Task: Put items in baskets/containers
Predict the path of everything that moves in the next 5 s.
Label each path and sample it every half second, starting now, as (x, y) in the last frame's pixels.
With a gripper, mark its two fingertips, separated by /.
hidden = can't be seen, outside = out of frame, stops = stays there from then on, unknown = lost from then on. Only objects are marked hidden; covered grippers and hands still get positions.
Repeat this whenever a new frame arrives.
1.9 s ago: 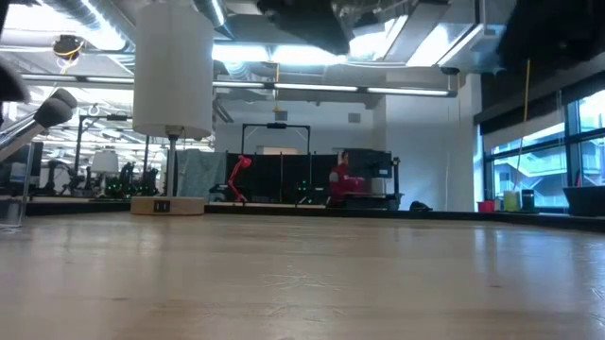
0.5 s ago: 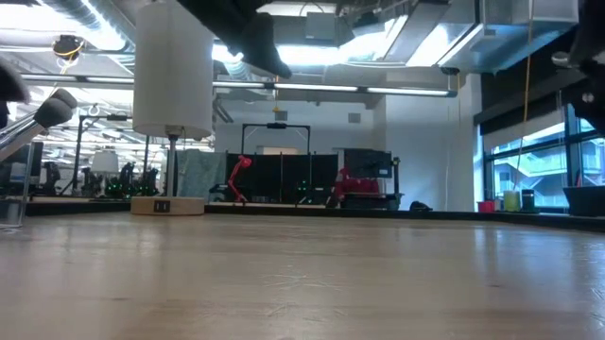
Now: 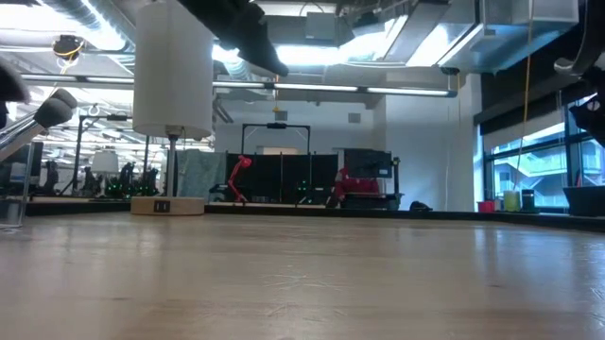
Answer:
slim makeup brush with black handle: hidden (577, 177) (496, 98) (453, 76) (420, 68) (387, 60) (384, 63) (377, 57) (358, 45) (344, 38) (337, 34)
robot's left gripper: (288, 74)/(289, 74) (298, 91)/(297, 91) (343, 29)/(339, 31) (389, 45)/(385, 65) (390, 60)/(385, 83) (382, 71)/(379, 87) (380, 81)/(379, 85) (371, 83)/(371, 87) (354, 66)/(356, 66) (340, 58)/(343, 56) (335, 48)/(337, 45)
robot's right gripper: outside outside (518, 103)/(521, 109) (418, 64)/(422, 72) (398, 69)/(403, 76) (398, 50)/(402, 58) (397, 53)/(401, 61) (387, 28)/(388, 35) (409, 23)/(410, 28) (403, 12)/(401, 18) outside

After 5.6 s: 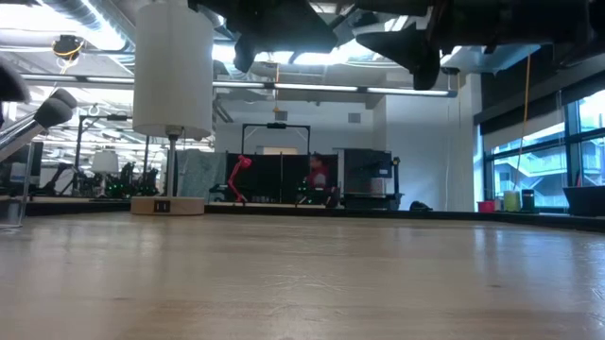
slim makeup brush with black handle: (328, 29) (328, 30) (327, 30) (328, 31) (241, 15) (189, 6) hidden hidden hidden hidden hidden
robot's left gripper: (335, 48)/(337, 45) (335, 49)/(338, 44) (335, 49)/(338, 44) (337, 47)/(340, 39) (234, 31)/(234, 14) outside outside outside outside (176, 0)/outside (199, 15)/(204, 10)
robot's right gripper: (355, 8)/(356, 42) outside/(352, 14) (334, 15)/(335, 27) (334, 11)/(335, 16) outside/(328, 3) outside outside outside outside outside (269, 3)/(270, 17)

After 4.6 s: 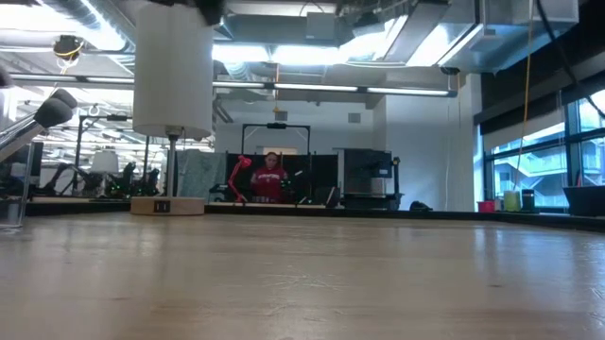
robot's left gripper: (176, 2)/outside (213, 24)/(219, 20) (273, 59)/(279, 57) (288, 52)/(290, 47) (215, 27)/(214, 20) (193, 44)/(191, 38) (187, 41)/(185, 35) (177, 47)/(174, 42) (165, 41)/(161, 36) (165, 56)/(161, 51) (164, 63)/(160, 58)
robot's right gripper: outside outside/(312, 1) outside outside outside (508, 13)/(505, 15) (502, 26)/(500, 28) (490, 36)/(488, 37) (474, 49)/(472, 51) (490, 42)/(488, 44) (488, 58)/(486, 60)

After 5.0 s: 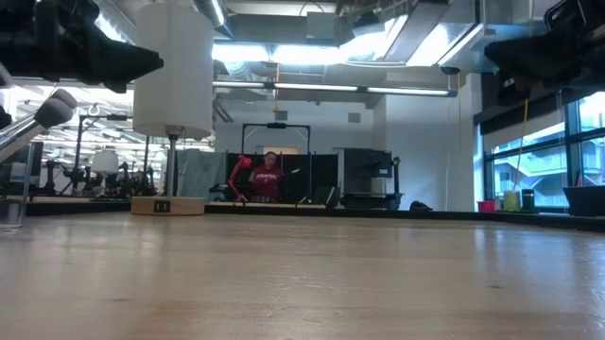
robot's left gripper: (164, 63)/(160, 58) (167, 70)/(163, 65) (165, 82)/(161, 78) (160, 79)/(160, 79) stops
robot's right gripper: (488, 58)/(486, 60) (486, 61)/(484, 63) (485, 81)/(484, 82) (484, 87)/(484, 87) (485, 100)/(481, 102) stops

